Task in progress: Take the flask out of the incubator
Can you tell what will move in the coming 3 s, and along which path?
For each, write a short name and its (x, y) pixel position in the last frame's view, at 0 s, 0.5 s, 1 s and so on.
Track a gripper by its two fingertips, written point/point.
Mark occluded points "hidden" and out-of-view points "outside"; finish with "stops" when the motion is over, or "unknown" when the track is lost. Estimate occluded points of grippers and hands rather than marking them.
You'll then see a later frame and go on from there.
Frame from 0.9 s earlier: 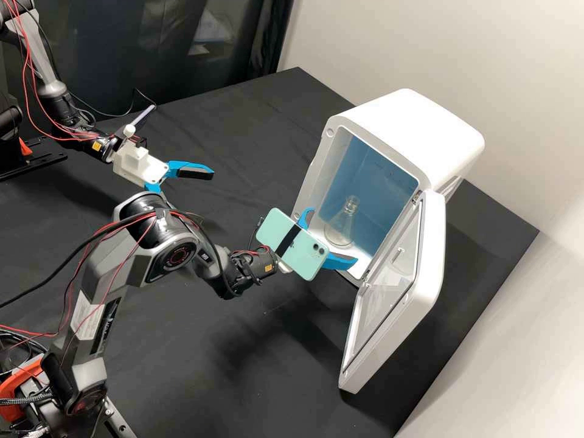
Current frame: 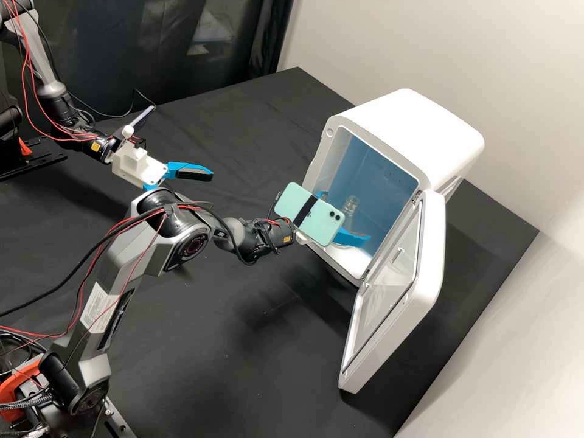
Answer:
right gripper: (370, 237)/(328, 193) (379, 237)/(336, 193) (387, 236)/(344, 193) (390, 235)/(349, 192) (381, 235)/(348, 199) (378, 232)/(352, 204) (374, 229)/(357, 210)

